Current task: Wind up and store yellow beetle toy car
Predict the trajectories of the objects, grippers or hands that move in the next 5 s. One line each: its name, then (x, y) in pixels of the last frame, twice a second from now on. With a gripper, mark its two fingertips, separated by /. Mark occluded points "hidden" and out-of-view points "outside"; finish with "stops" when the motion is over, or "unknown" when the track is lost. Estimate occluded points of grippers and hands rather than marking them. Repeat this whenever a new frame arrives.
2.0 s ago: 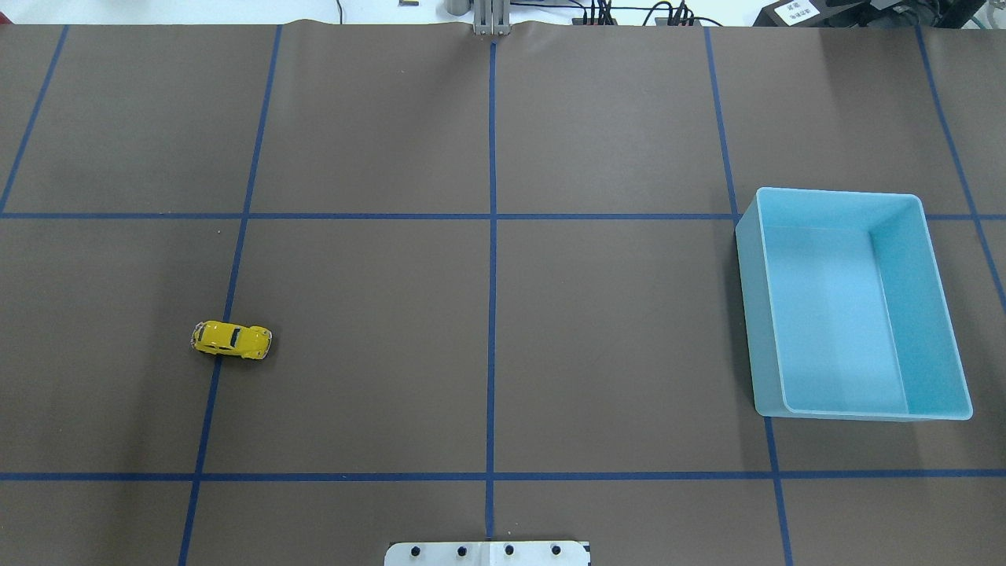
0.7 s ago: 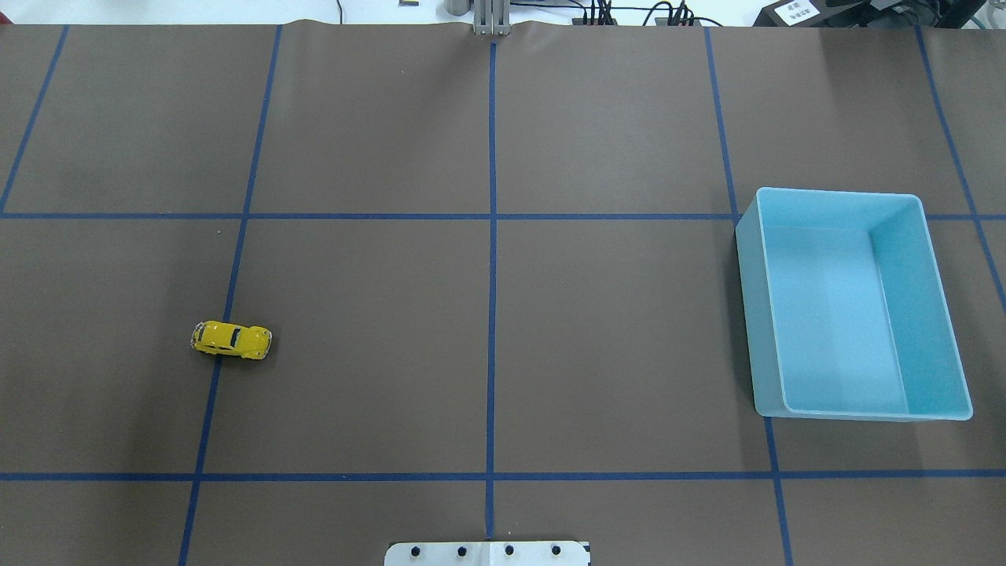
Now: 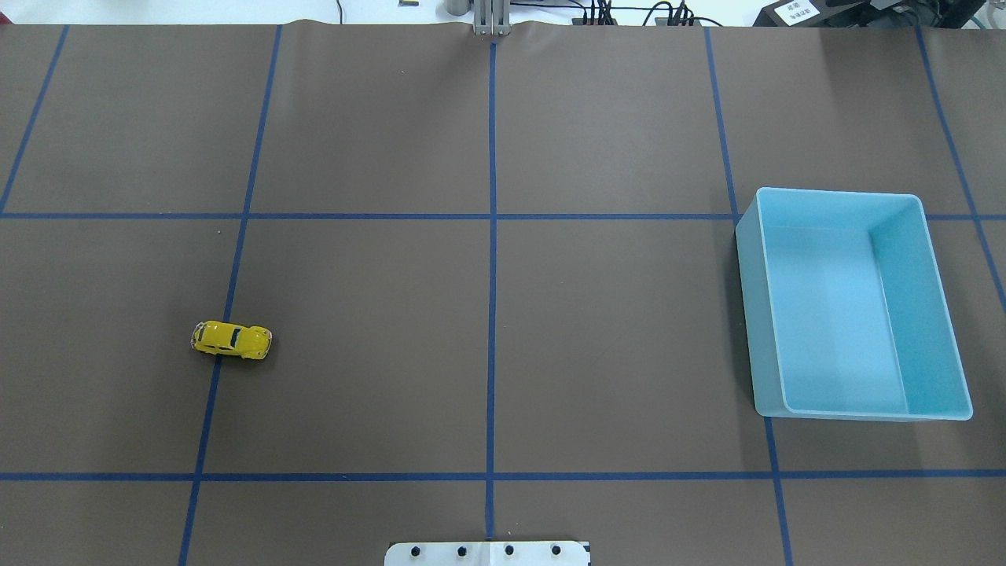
robot's left gripper: outside (139, 197)/(163, 242) (256, 263)/(270, 319) (265, 289)/(257, 351) (252, 302)/(240, 362) (259, 312)/(244, 370) (256, 309)/(241, 366) (255, 313)/(241, 366) (254, 320)/(243, 362) (255, 323)/(247, 353) (261, 311)/(256, 342)

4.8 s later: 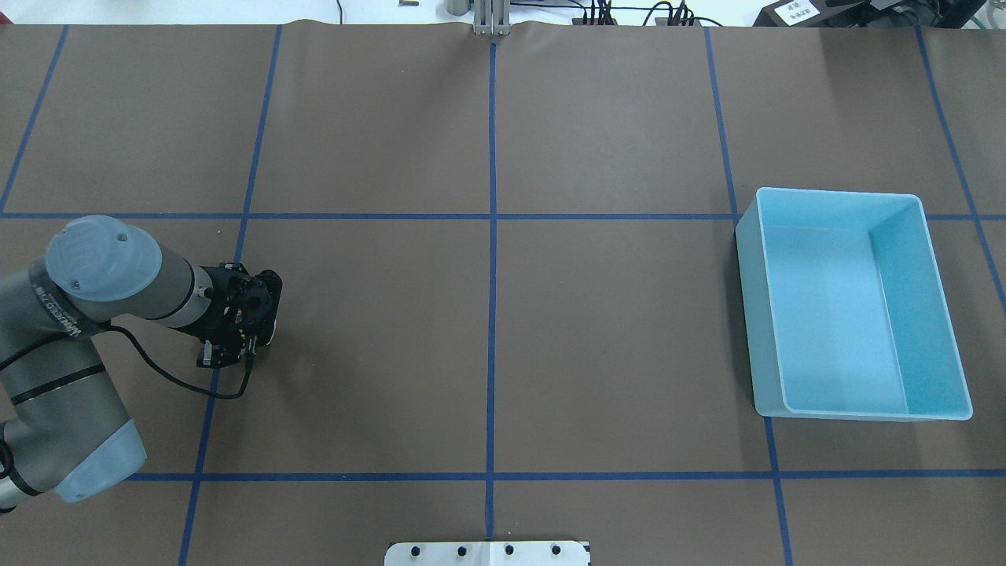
yellow beetle toy car: (236, 329) (244, 326) (251, 324) (252, 325) (250, 325) (249, 324) (247, 325) (240, 329) (227, 332) (215, 332) (208, 331)
robot's left gripper: (257, 315)/(250, 346) (265, 311)/(261, 342) (274, 311)/(269, 342) (275, 310)/(271, 341) (272, 312)/(268, 343) (271, 311)/(268, 342) (270, 311)/(266, 342) (263, 317)/(259, 347) (251, 319)/(246, 350) (237, 320)/(232, 351) (230, 321)/(224, 352)

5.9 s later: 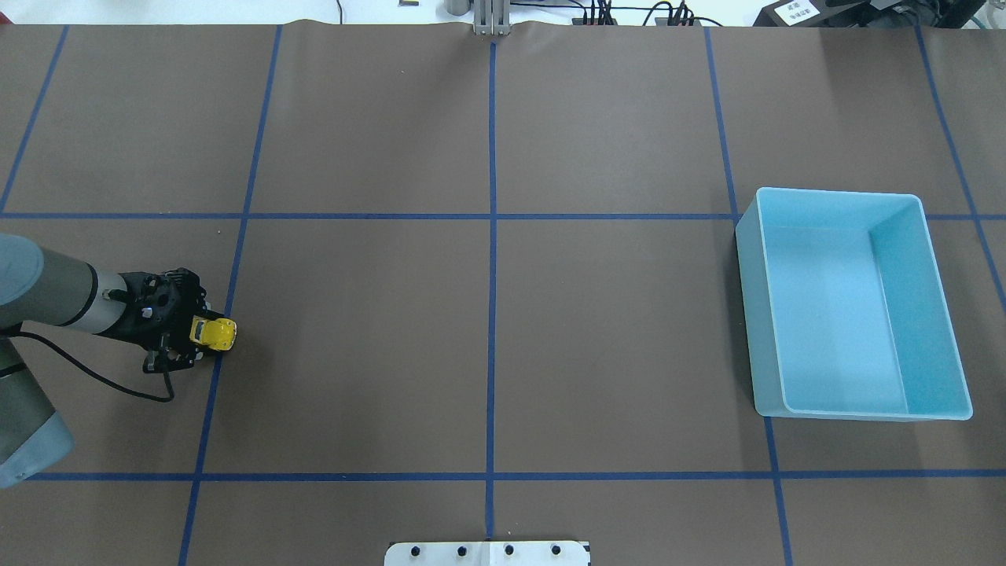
yellow beetle toy car: (196, 330) (191, 330) (183, 333) (178, 335) (177, 335) (196, 338) (390, 346) (593, 354) (708, 358) stops
robot's left gripper: (220, 320)/(214, 351) (215, 322)/(209, 352) (208, 322)/(203, 353) (200, 325)/(194, 356) (198, 325)/(192, 356) (193, 308)/(182, 357) (180, 292)/(169, 349) (87, 242)/(90, 296) outside outside outside
robot's right gripper: outside outside outside outside outside outside outside outside outside outside (988, 154)/outside

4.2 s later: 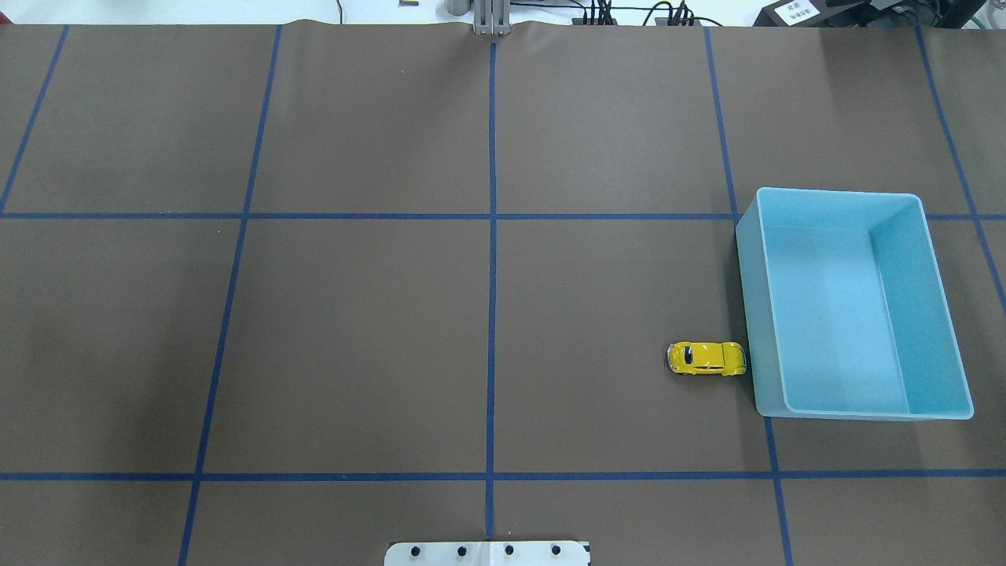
robot's right gripper: outside outside (903, 153)/(951, 120) (771, 235)/(797, 183) (775, 328)/(779, 267) (735, 343)/(737, 282) (692, 374)/(692, 312) (685, 402)/(677, 341) (691, 388)/(685, 329) (693, 398)/(685, 339) (701, 403)/(692, 344)

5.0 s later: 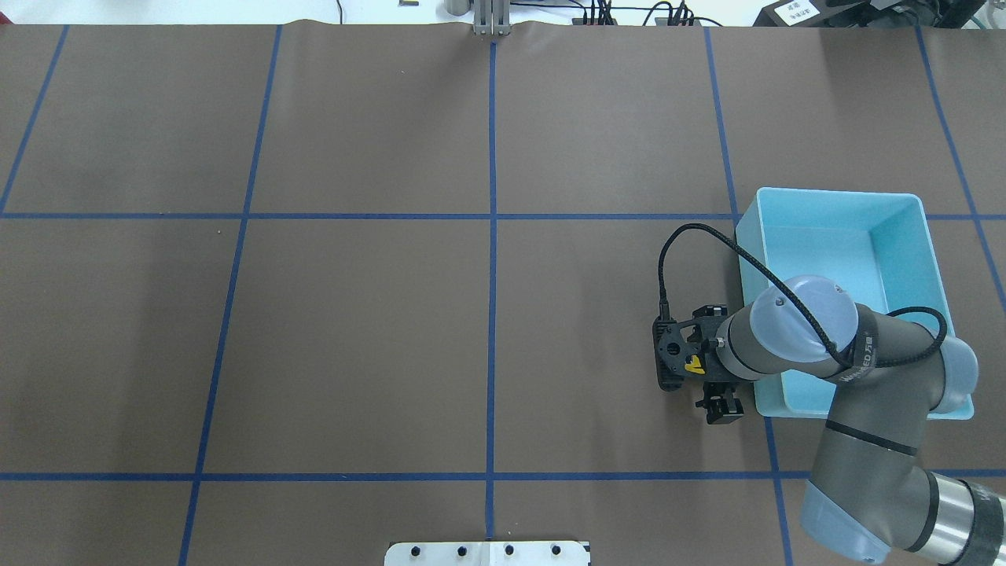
yellow beetle toy car: (706, 358) (706, 358) (706, 359) (708, 360) (708, 354) (700, 322) (714, 262) (809, 246) (833, 267) (817, 298) (808, 309)
robot's right gripper: (701, 403)/(693, 344) (709, 404)/(701, 345) (712, 400)/(704, 341) (713, 393)/(705, 338) (707, 373)/(703, 344) (694, 343)/(692, 313) (703, 284)/(700, 253) (815, 251)/(806, 221) (855, 283)/(843, 255) (814, 314)/(804, 288) (815, 330)/(801, 294)

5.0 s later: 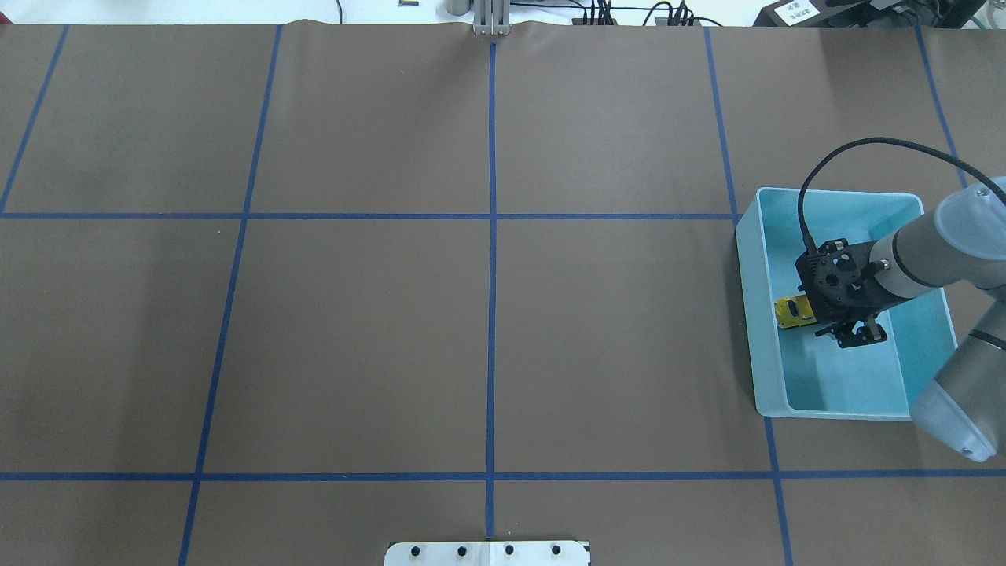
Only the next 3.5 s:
robot's right gripper: (819, 334)/(803, 293) (881, 324)/(862, 263) (972, 228)/(991, 171) outside outside outside stops

